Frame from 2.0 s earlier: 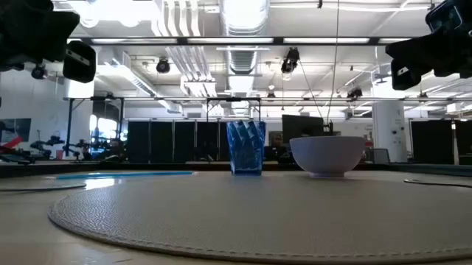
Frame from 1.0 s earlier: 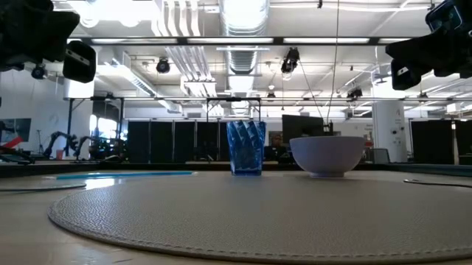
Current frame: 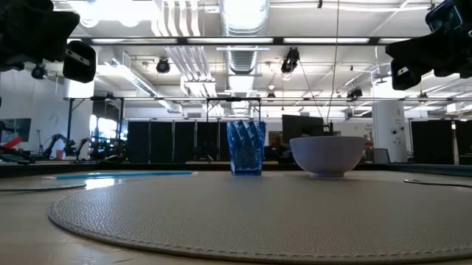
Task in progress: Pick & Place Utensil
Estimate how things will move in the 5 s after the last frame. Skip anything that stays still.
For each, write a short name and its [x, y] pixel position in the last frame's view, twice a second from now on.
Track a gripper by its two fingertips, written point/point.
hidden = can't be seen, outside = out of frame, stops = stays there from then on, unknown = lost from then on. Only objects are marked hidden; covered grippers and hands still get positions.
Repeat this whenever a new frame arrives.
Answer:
robot's right gripper: [387, 50]/[387, 50] [387, 50]/[387, 50] [387, 49]/[387, 50] [387, 50]/[387, 50] [387, 50]/[387, 50] [387, 49]/[387, 50] [387, 50]/[387, 50] [387, 49]/[387, 49] [387, 43]/[387, 43] [375, 48]/[375, 49] [379, 12]/[372, 23]

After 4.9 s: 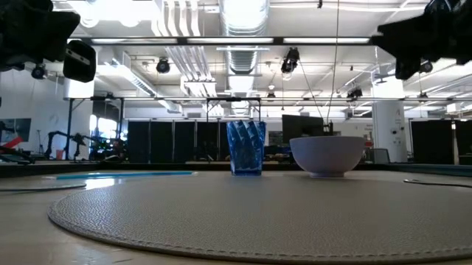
lavender bowl: [327, 155] [327, 155] [327, 155] [327, 155] [327, 155] [327, 155] [327, 155] [339, 147] [344, 102] [301, 81] [278, 91]
robot's left gripper: [74, 24]/[74, 23] [74, 25]/[74, 25] [74, 28]/[74, 28] [73, 36]/[73, 36] [73, 36]/[73, 36] [73, 37]/[73, 37] [73, 37]/[73, 37] [73, 37]/[73, 37] [74, 38]/[74, 38] [88, 48]/[88, 48] [88, 53]/[88, 53]
robot's right gripper: [377, 27]/[371, 36] outside/[370, 3] [369, 19]/[365, 23] [362, 73]/[355, 76] [353, 115]/[343, 115] [349, 144]/[338, 142] [348, 148]/[344, 147] [355, 136]/[355, 136] [372, 87]/[372, 87] [347, 65]/[347, 65] [344, 89]/[344, 89]

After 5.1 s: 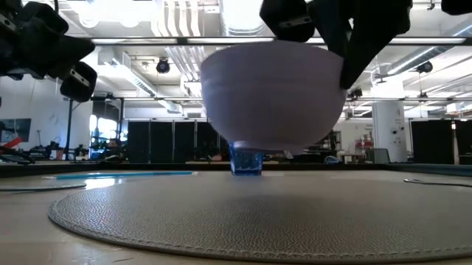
lavender bowl: [274, 94] [274, 137] [267, 138] [268, 142] stops
robot's left gripper: [89, 54]/[88, 54] [89, 56]/[89, 56] [89, 56]/[89, 56] [89, 56]/[89, 56] [89, 54]/[89, 54] [100, 56]/[95, 50] [117, 43]/[110, 30] [137, 41]/[136, 32] [173, 42]/[174, 36] [200, 57]/[201, 54] [224, 80]/[225, 77]
robot's right gripper: [341, 86]/[341, 86] [345, 121]/[345, 121] [333, 123]/[333, 123] [341, 125]/[333, 126] [354, 101]/[324, 105] [367, 10]/[338, 24] outside/[358, 3] [371, 19]/[358, 26] [371, 28]/[360, 33] stops

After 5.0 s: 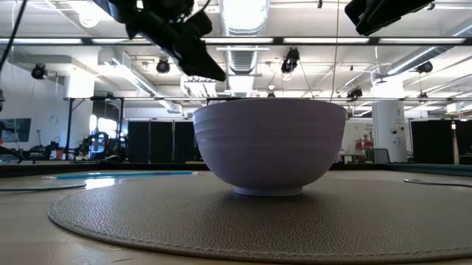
blue translucent cup: hidden hidden hidden hidden hidden hidden hidden [196, 98] [168, 98] [151, 123] [151, 127]
robot's left gripper: [224, 80]/[225, 77] [236, 93]/[235, 92] [238, 112]/[236, 111] [239, 117]/[237, 115] [238, 126]/[236, 125] [234, 128]/[234, 128] [217, 109]/[217, 109] [191, 62]/[191, 62] [154, 75]/[153, 75] [147, 97]/[147, 97] [147, 101]/[147, 101]
robot's right gripper: [368, 27]/[360, 31] [369, 27]/[360, 32] [369, 29]/[361, 33] [369, 29]/[361, 33] [371, 35]/[363, 39] stops

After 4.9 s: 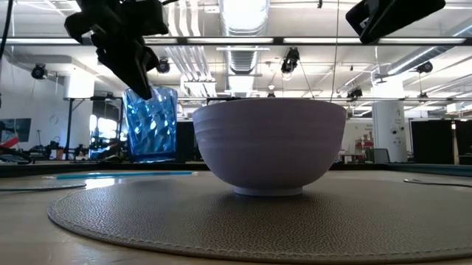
blue translucent cup: [150, 124] [151, 136] [150, 139] [146, 141] stops
robot's left gripper: [148, 96]/[148, 96] [147, 114]/[147, 114] [147, 114]/[146, 114] [143, 116]/[143, 116] [142, 118]/[142, 118] [142, 120]/[138, 120] [145, 118]/[137, 117] [147, 94]/[139, 90] [168, 56]/[161, 49] [174, 58]/[167, 52] [174, 57]/[167, 52]
robot's right gripper: [370, 38]/[364, 41] [370, 37]/[363, 41] [370, 37]/[364, 41] [370, 37]/[363, 41] [370, 37]/[363, 41] [370, 36]/[364, 39] [372, 35]/[363, 40] [371, 35]/[364, 40] [407, 35]/[398, 44] [453, 54]/[447, 64] [439, 80]/[446, 90]

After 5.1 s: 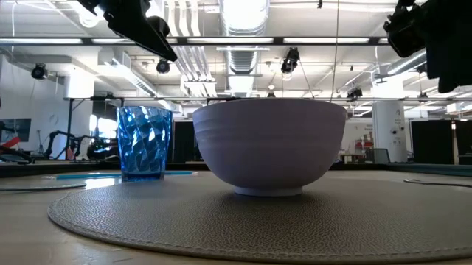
robot's left gripper: [174, 57]/[167, 52] [174, 57]/[166, 52] [174, 57]/[166, 52] [174, 57]/[166, 52] [174, 57]/[166, 52] [169, 61]/[161, 57] [166, 64]/[158, 60] [163, 67]/[154, 63] [162, 69]/[152, 65] stops
robot's right gripper: [434, 79]/[444, 91] [417, 3]/[428, 25] outside outside [398, 33]/[411, 48] [412, 86]/[422, 94] [448, 124]/[463, 127] [441, 142]/[459, 143] [450, 174]/[466, 171] [456, 188]/[470, 185] [463, 198]/outside

